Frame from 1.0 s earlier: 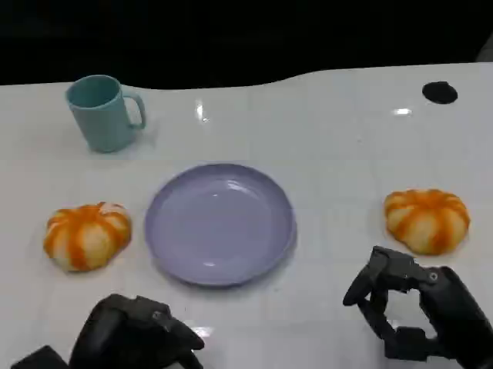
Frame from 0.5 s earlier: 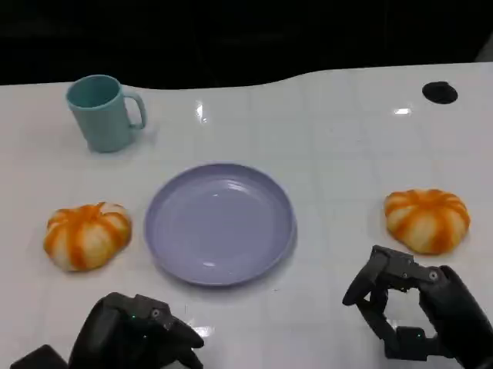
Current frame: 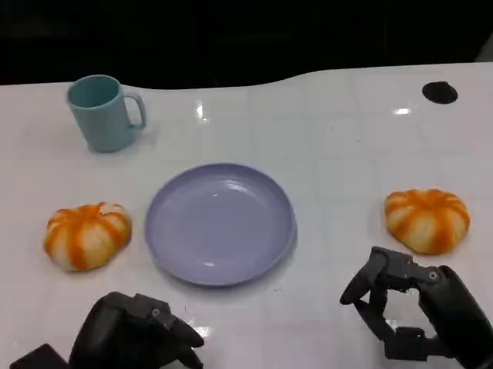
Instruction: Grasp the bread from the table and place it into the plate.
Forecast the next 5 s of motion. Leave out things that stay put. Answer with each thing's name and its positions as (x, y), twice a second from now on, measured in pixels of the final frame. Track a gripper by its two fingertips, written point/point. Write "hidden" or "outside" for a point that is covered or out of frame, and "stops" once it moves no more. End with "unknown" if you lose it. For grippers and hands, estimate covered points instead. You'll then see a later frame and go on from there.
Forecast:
round orange-striped bread bun: (427, 221) (427, 221) (427, 221) (427, 221) (428, 221) (426, 218) (418, 224) (377, 210) (306, 209) (251, 207) (226, 219)
right gripper: (355, 301)/(341, 301) (364, 282)/(342, 251) (394, 271)/(368, 205) (412, 278)/(386, 194) (428, 263)/(402, 188) (427, 254)/(409, 194) (420, 252)/(399, 210) (385, 244)/(362, 203) (321, 245)/(293, 207) (269, 243)/(240, 204) (253, 246)/(224, 194)

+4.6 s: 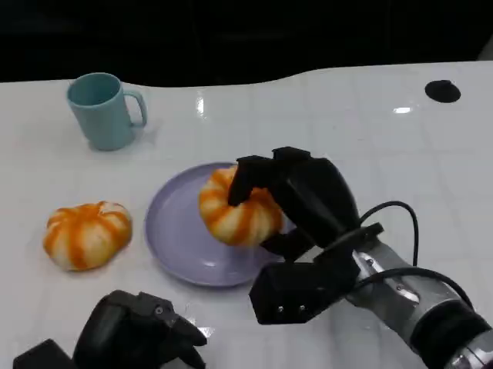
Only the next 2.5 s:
round orange-striped bread bun: (241, 207) (223, 222) (208, 234) stops
right gripper: (260, 242)/(230, 203) (252, 246)/(223, 191) (254, 247)/(225, 184) (296, 242)/(271, 204) (342, 266)/(321, 267) (360, 299)/(347, 302)

